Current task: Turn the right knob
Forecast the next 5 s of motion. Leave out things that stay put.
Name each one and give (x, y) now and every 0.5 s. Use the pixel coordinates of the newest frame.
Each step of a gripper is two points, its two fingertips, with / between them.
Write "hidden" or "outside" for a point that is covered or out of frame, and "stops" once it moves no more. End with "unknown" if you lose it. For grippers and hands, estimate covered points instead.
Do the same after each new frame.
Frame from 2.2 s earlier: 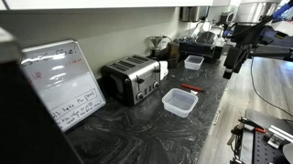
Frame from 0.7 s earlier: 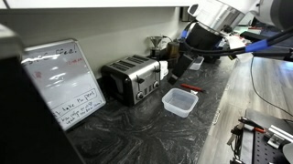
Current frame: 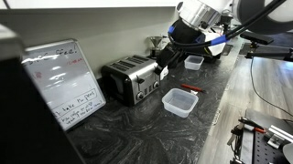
gripper: (167, 65)/(157, 73) (165, 56)/(154, 59) (160, 61)/(149, 65) (165, 58)/(155, 63) (169, 56)/(159, 62) (168, 71)/(161, 76) (161, 84)/(160, 85) (153, 78)/(153, 78) (155, 78)/(155, 78) (153, 88)/(153, 88) (151, 86)/(151, 86)

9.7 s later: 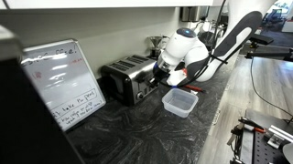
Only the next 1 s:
gripper: (151, 87)/(151, 87) (153, 82)/(153, 82) (157, 83)/(156, 83)

